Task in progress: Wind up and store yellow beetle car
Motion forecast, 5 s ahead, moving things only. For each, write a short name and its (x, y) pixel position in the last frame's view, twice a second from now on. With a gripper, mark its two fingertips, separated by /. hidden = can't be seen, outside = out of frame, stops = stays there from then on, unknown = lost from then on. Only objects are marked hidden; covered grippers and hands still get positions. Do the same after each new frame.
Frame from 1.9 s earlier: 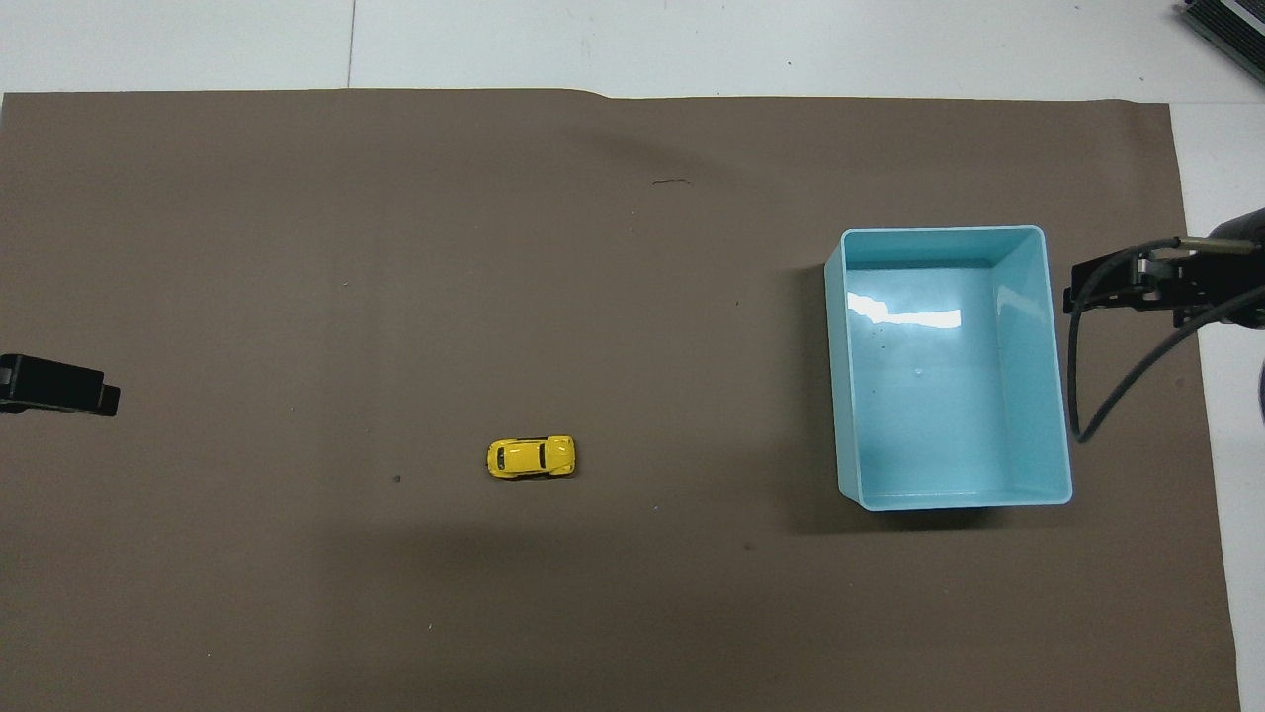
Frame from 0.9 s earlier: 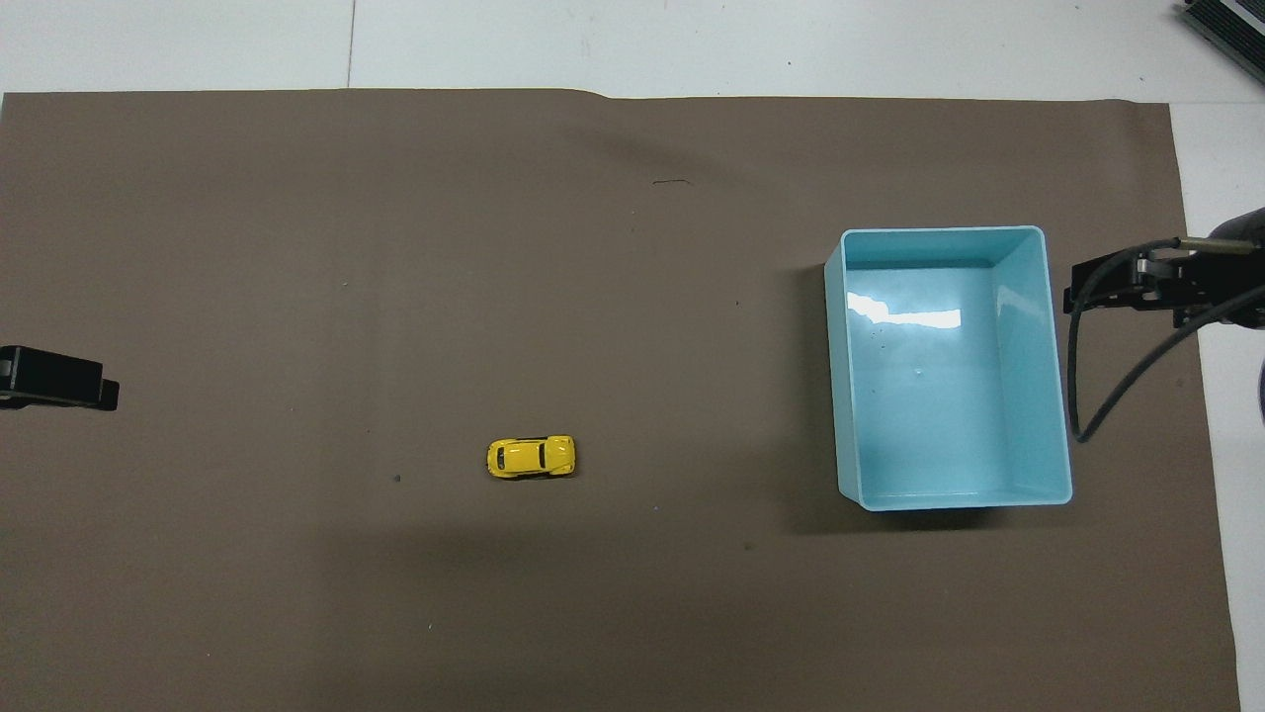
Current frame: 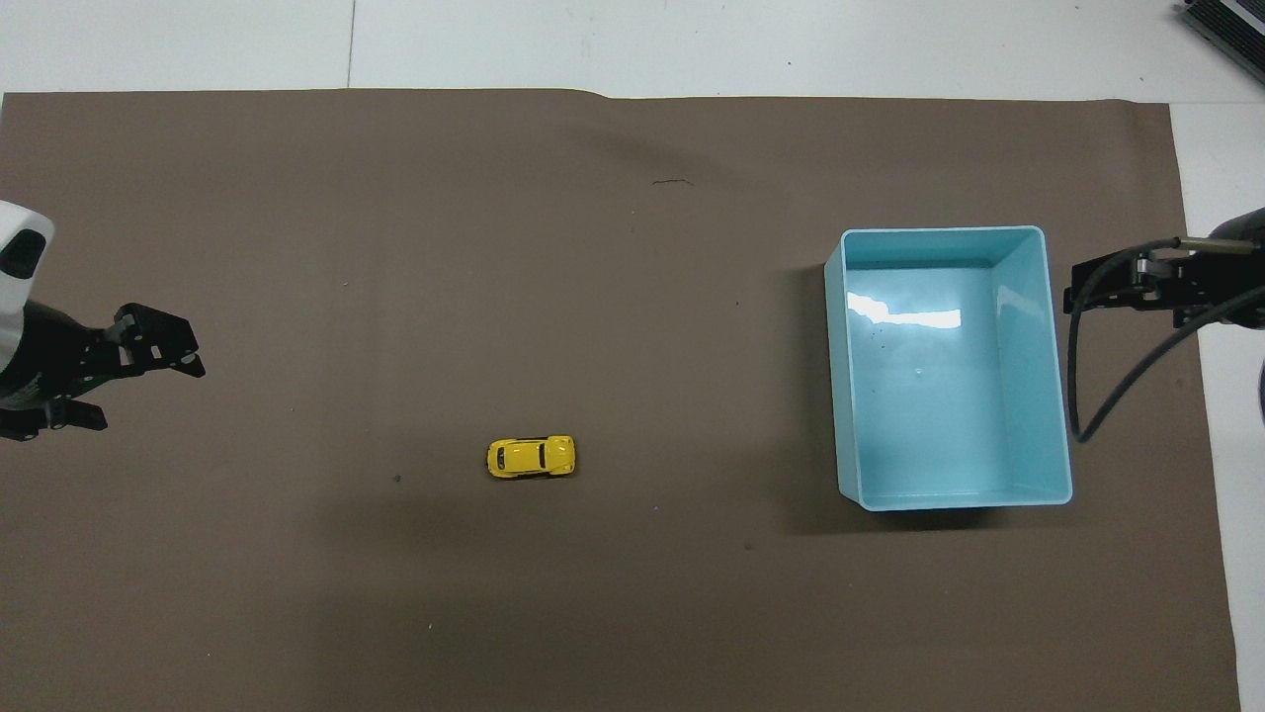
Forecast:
yellow beetle toy car: (532, 457) (532, 457) (532, 457) (532, 457) (532, 457) (532, 457) (532, 457) (532, 457) (524, 451) (480, 455) (437, 457)
robot's left gripper: (190, 366)/(96, 416) (213, 308)/(164, 394) (253, 297)/(255, 392) (342, 352)/(361, 435) (474, 379)/(504, 445) (518, 414)/(544, 478) (519, 414)/(544, 479) (517, 410)/(541, 473) (523, 431)/(532, 459) (482, 435)/(488, 463) (435, 437)/(442, 464)

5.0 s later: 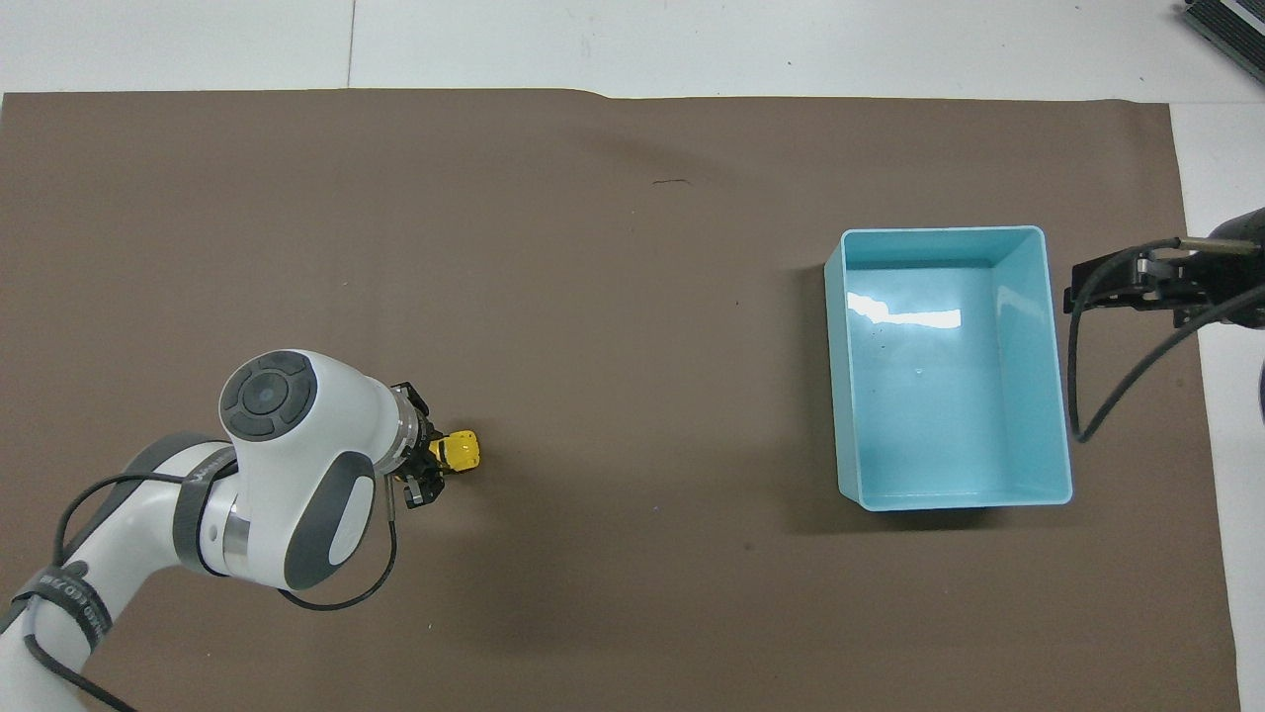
yellow beetle toy car: (437, 457) (430, 457) (515, 444) (737, 409) (775, 400) stops
robot's left gripper: (436, 437)/(442, 464) (422, 432)/(429, 465) (398, 363)/(412, 442) (374, 320)/(385, 404) (364, 278)/(330, 358) (345, 290)/(271, 333) (271, 305)/(185, 317) (196, 298)/(99, 298) (172, 332)/(64, 327) (154, 361)/(41, 354) (142, 361)/(29, 355)
robot's right gripper: (1176, 314)/(1072, 301) (1176, 314)/(1072, 301) (1176, 314)/(1072, 301) (1177, 314)/(1073, 301) (1172, 318)/(1068, 307) (1112, 326)/(1011, 307) (973, 353)/(891, 306) (870, 373)/(819, 307) (803, 385)/(786, 310) (778, 409)/(768, 339) (770, 417)/(763, 371)

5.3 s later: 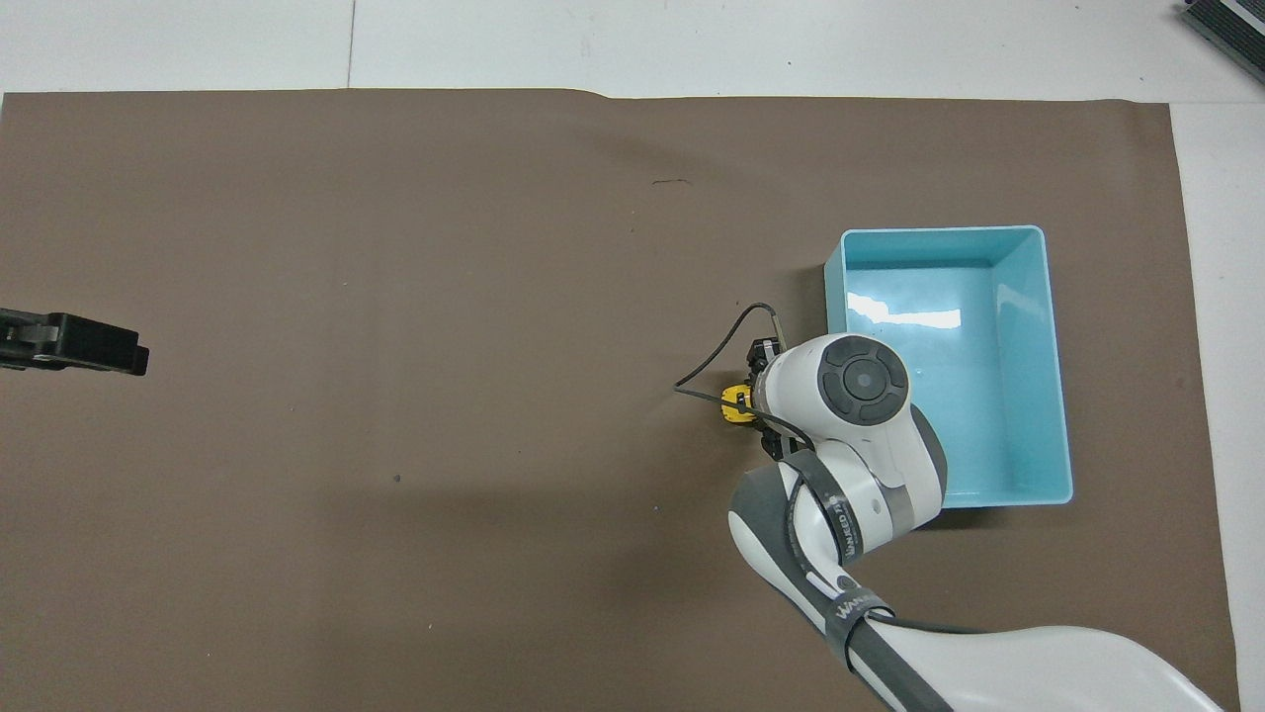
yellow beetle toy car: (765, 403) (767, 389) (785, 376) (831, 359) (900, 343) (940, 351) (937, 377) (927, 399) stops
robot's right gripper: (759, 418)/(753, 382) (764, 404)/(757, 364) (782, 400)/(772, 357) (827, 382)/(808, 340) (909, 359)/(875, 330) (951, 360)/(908, 349) (951, 385)/(911, 384) (943, 407)/(906, 409) (971, 386)/(901, 389) (1047, 338)/(968, 336) (1159, 329)/(1065, 315)

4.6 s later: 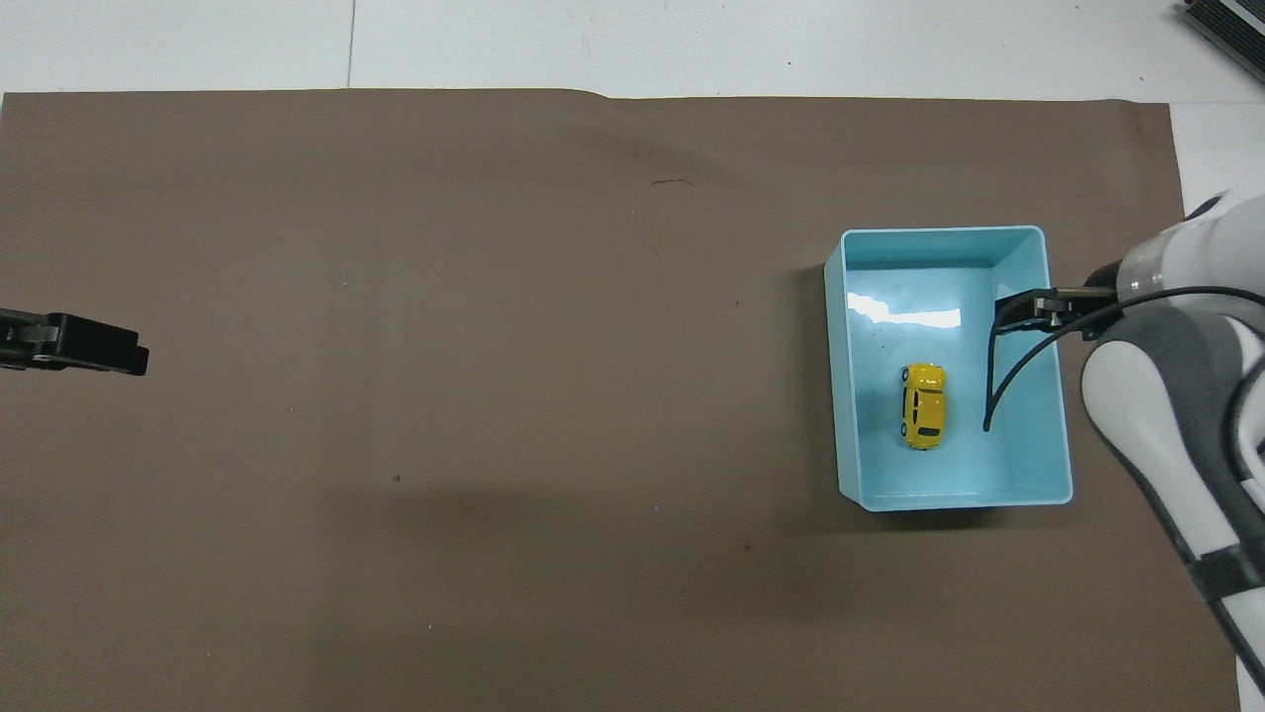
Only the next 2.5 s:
robot's right gripper: (1083, 329)/(1000, 324) (1188, 340)/(1088, 321) (1235, 344)/(1126, 317) (1230, 343)/(1122, 317) stops

